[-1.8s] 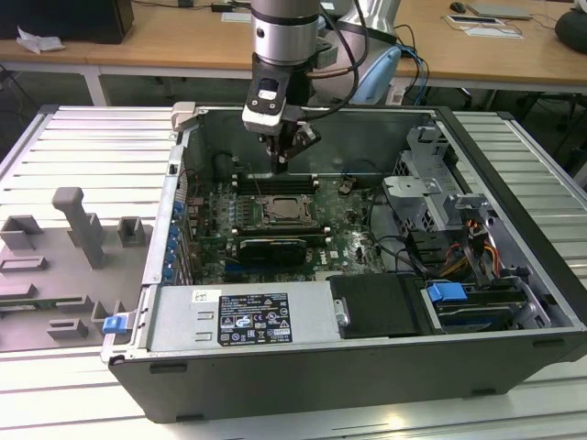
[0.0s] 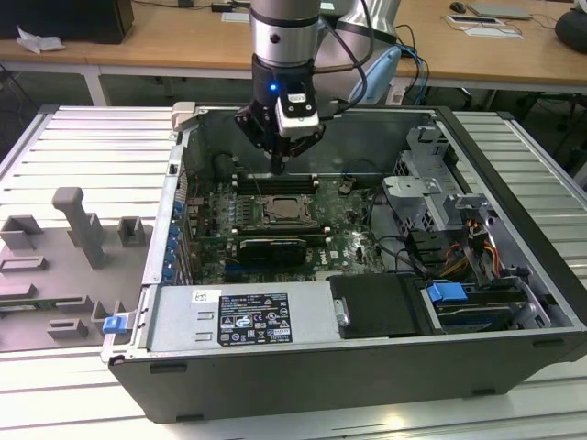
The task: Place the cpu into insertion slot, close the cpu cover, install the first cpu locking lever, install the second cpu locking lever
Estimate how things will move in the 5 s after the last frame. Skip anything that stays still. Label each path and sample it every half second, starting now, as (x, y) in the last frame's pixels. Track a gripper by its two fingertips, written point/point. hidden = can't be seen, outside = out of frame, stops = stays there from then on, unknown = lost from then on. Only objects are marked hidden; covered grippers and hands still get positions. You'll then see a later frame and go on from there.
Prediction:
gripper: (278, 174)/(278, 174) (278, 175)/(277, 175) (278, 175)/(277, 175) (277, 176)/(277, 176) (277, 177)/(276, 177) (269, 179)/(269, 179) (258, 183)/(258, 183) (245, 184)/(245, 184) (243, 182)/(243, 182) (243, 179)/(243, 179) (250, 177)/(249, 177)

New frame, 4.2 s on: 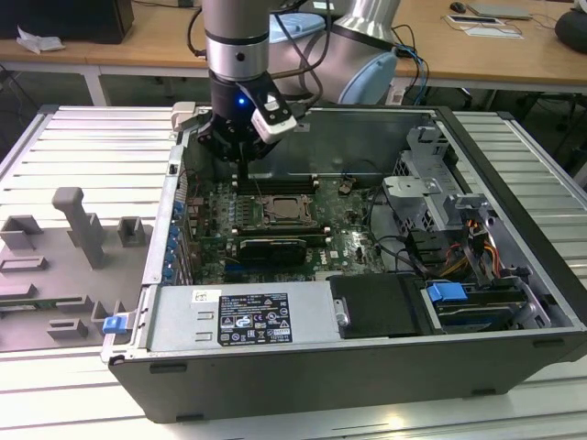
metal cpu locking lever: (256, 181) (257, 181) (266, 184) (282, 188) stops
gripper: (243, 180)/(243, 180) (243, 178)/(243, 178) (259, 177)/(259, 177) (277, 178)/(277, 178) (279, 178)/(279, 178) (280, 179)/(280, 179) (280, 180)/(280, 180) (280, 180)/(280, 180) (283, 182)/(283, 182) stops

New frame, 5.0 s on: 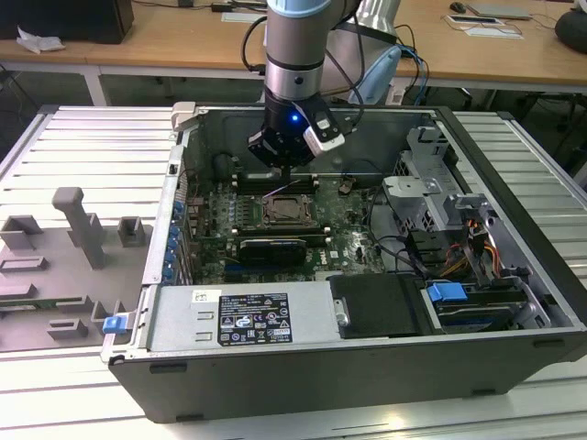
gripper: (285, 183)/(284, 183) (287, 183)/(287, 183) (291, 185)/(290, 185) (291, 188)/(291, 188) (292, 188)/(292, 188) stops

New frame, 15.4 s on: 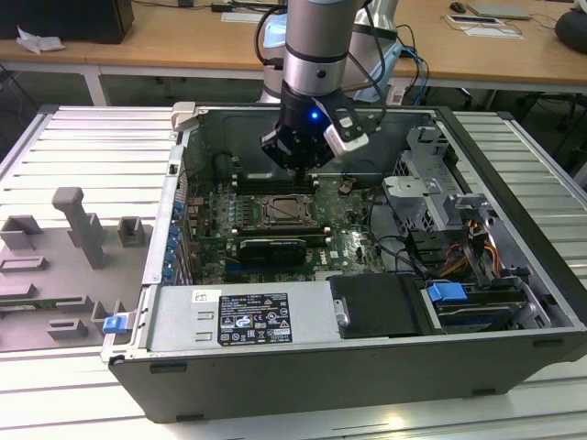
gripper: (298, 186)/(298, 186) (298, 187)/(298, 187) (299, 188)/(298, 188) (299, 189)/(298, 189) (299, 190)/(299, 190) (300, 193)/(299, 193) (300, 195)/(300, 195) (300, 197)/(300, 197) (301, 201)/(301, 201) (302, 205)/(301, 205) (302, 208)/(302, 208)

